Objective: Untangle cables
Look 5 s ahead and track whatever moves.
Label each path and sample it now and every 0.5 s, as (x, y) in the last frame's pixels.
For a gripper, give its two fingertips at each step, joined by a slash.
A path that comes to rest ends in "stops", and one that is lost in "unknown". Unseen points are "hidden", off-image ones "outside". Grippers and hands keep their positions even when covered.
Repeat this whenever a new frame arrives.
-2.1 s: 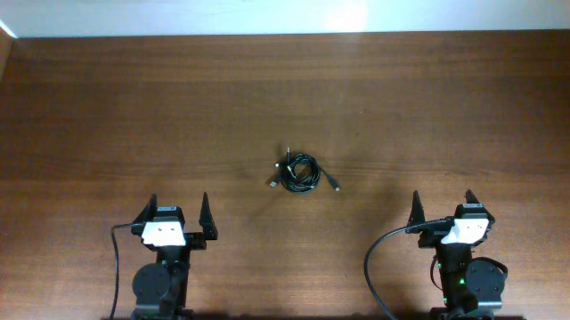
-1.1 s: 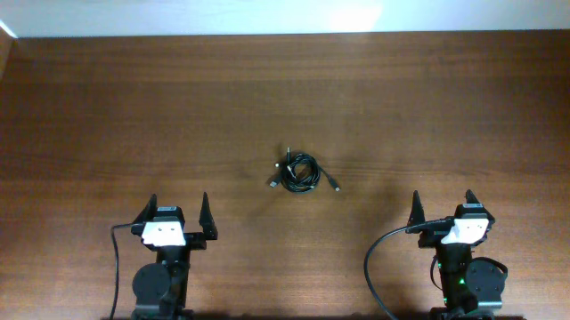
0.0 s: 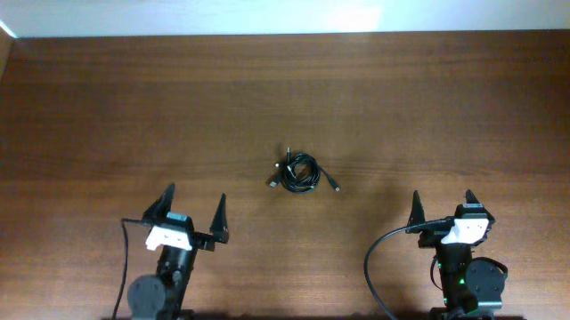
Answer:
robot's left gripper: (173, 184)/(221, 194) (165, 171)/(219, 189) (213, 158)/(252, 174) (250, 177)/(287, 186) (251, 152)/(288, 164) (271, 162)/(300, 164) (272, 175)/(288, 174) (278, 172)/(293, 171) (282, 173)/(292, 173) (286, 177)/(290, 176) (291, 176)/(291, 176)
robot's right gripper: (417, 193)/(466, 193) (418, 193)/(466, 193) (417, 193)/(466, 193) (375, 227)/(403, 193) (428, 212)/(483, 203) (379, 189)/(412, 196) (355, 199)/(389, 209) (349, 201)/(383, 207) stops

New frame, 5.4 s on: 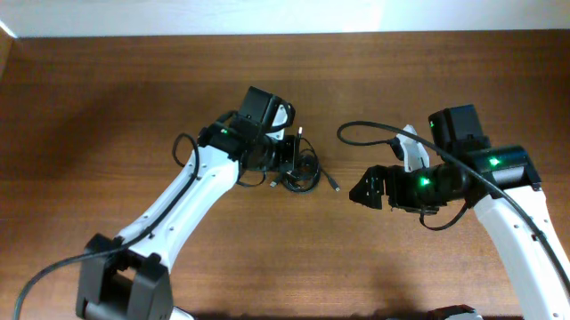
thin black cable with silver plug: (304, 160) (308, 156) (313, 150) (328, 143) (346, 138) (349, 142) (350, 156) (350, 150) (344, 151) (333, 150) (333, 148)
thicker black USB cable: (302, 164) (305, 160) (310, 153) (325, 147) (343, 143) (347, 144) (348, 154) (348, 149) (345, 142) (335, 139) (334, 137)
robot's left gripper: (293, 159)/(293, 159) (301, 146)/(301, 146) (276, 144)/(276, 144) (317, 128)/(317, 128) (328, 127)/(328, 127) (334, 129)/(334, 129) (338, 123)/(338, 123) (343, 112)/(343, 112) (342, 104)/(342, 104) (320, 90)/(320, 90) (321, 88)/(321, 88)
robot's right gripper: (351, 196)/(387, 201) (351, 194)/(387, 198) (352, 192)/(388, 197) (351, 185)/(386, 189) (355, 151)/(391, 160) (369, 133)/(402, 155) (376, 128)/(402, 154) (359, 145)/(381, 161) (367, 164)/(367, 164) (349, 146)/(364, 158) (344, 145)/(360, 158)

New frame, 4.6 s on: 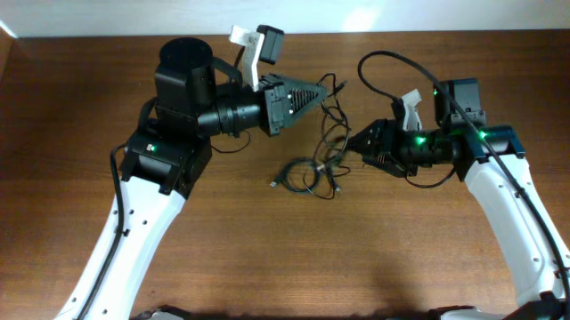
thin black cable with silver plug: (330, 149) (333, 148) (335, 147) (335, 147) (332, 146) (326, 143) (319, 140) (325, 135) (339, 129) (330, 124) (306, 121)
thicker black USB cable: (332, 139) (335, 136) (337, 134) (337, 130) (334, 125) (328, 118) (321, 111) (317, 104) (315, 96) (290, 92) (255, 93)
robot's left gripper: (321, 91)/(321, 91) (321, 88)/(321, 88) (330, 71)/(330, 71) (333, 73)/(333, 73) (328, 65)/(328, 65) (329, 51)/(329, 51) (309, 35)/(309, 35) (317, 27)/(317, 27) (310, 24)/(310, 24) (223, 6)/(223, 6) (205, 13)/(205, 13)
robot's right gripper: (347, 145)/(362, 157) (338, 144)/(355, 156) (344, 140)/(366, 153) (343, 141)/(365, 154) (337, 146)/(356, 158) (325, 155)/(348, 164) (347, 150)/(376, 163) (327, 146)/(354, 156) (336, 163)/(360, 173) (379, 156)/(409, 176) (356, 150)/(385, 168)

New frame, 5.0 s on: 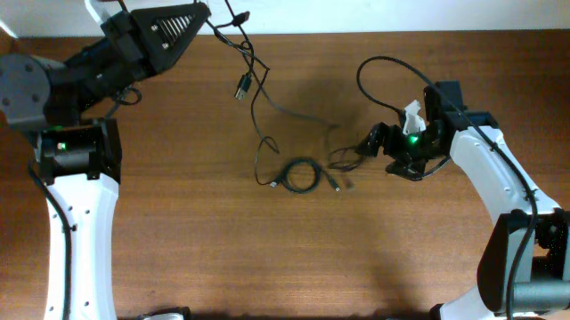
thin black cable with silver plug: (307, 120) (288, 130) (283, 141) (293, 149) (300, 150) (302, 148) (304, 147) (315, 145) (319, 131) stops
thicker black USB cable: (254, 92) (270, 108) (285, 127) (298, 142) (303, 145) (304, 146) (305, 146) (311, 151) (309, 146) (307, 148) (301, 147)
robot's left gripper: (204, 12)/(204, 12) (227, 30)/(227, 30) (274, 67)/(274, 67) (326, 92)/(326, 92) (334, 96)/(334, 96) (333, 94)/(333, 94) (331, 93)/(332, 91) (261, 96)/(266, 91) (256, 106)/(301, 102) (276, 113)/(310, 139) (297, 114)/(312, 127)
robot's right gripper: (358, 150)/(386, 168) (349, 150)/(374, 166) (351, 139)/(367, 137) (360, 146)/(379, 134) (365, 138)/(380, 130) (343, 142)/(358, 130) (352, 134)/(352, 134) (365, 131)/(365, 131) (361, 103)/(361, 103) (358, 105)/(358, 105) (355, 108)/(356, 108)

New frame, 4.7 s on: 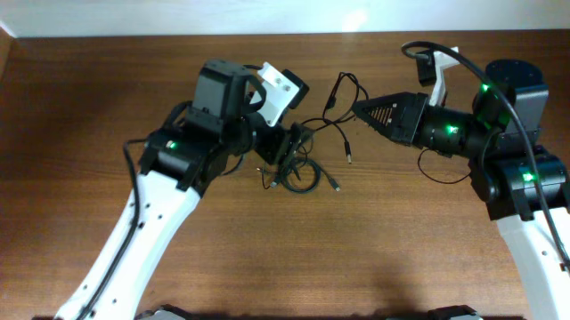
thin black cable with silver plug: (319, 130) (320, 131) (330, 140) (341, 155) (343, 160) (351, 172) (356, 177) (360, 179) stops
thicker black USB cable: (305, 149) (297, 145) (282, 134) (262, 122) (199, 129) (211, 144) (245, 145) (280, 144) (308, 144) (325, 161) (335, 173)
robot's left gripper: (286, 113)/(310, 133) (303, 118)/(307, 122) (279, 97)/(279, 97) (232, 27)/(232, 27) (146, 12)/(146, 12) (153, 28)/(153, 28) (208, 35)/(208, 35) (284, 38)/(284, 38) (305, 58)/(305, 58) (323, 90)/(323, 90) (337, 106)/(337, 106)
robot's right gripper: (356, 107)/(356, 107) (355, 108)/(356, 108) (384, 130)/(384, 130) (421, 157)/(422, 157) (429, 159)/(429, 160) (376, 156)/(402, 168) (344, 153)/(377, 163) (338, 136)/(368, 147) (336, 147)/(344, 150) (328, 150)/(343, 156) (331, 163)/(345, 169)

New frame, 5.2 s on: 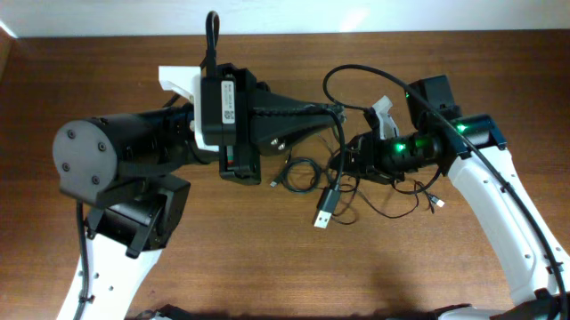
thicker black USB cable: (335, 174) (327, 181) (339, 185) (332, 176) (329, 152) (343, 148) (345, 153) (338, 164) (310, 119) (295, 110) (295, 108)
robot's left gripper: (336, 110)/(336, 110) (336, 112)/(336, 112) (338, 116)/(338, 116) (334, 80)/(334, 80) (329, 67)/(329, 67) (294, 22)/(294, 22) (243, 37)/(266, 40) (205, 87)/(254, 78) (249, 113)/(288, 125) (261, 122)/(291, 138) (292, 128)/(314, 155)
robot's right gripper: (331, 165)/(345, 171) (339, 169)/(339, 169) (333, 169)/(354, 177) (331, 177)/(358, 186) (323, 176)/(338, 179) (379, 182)/(379, 183) (388, 170)/(388, 170) (360, 142)/(360, 142) (322, 89)/(322, 89) (310, 78)/(310, 79) (309, 77)/(309, 77)

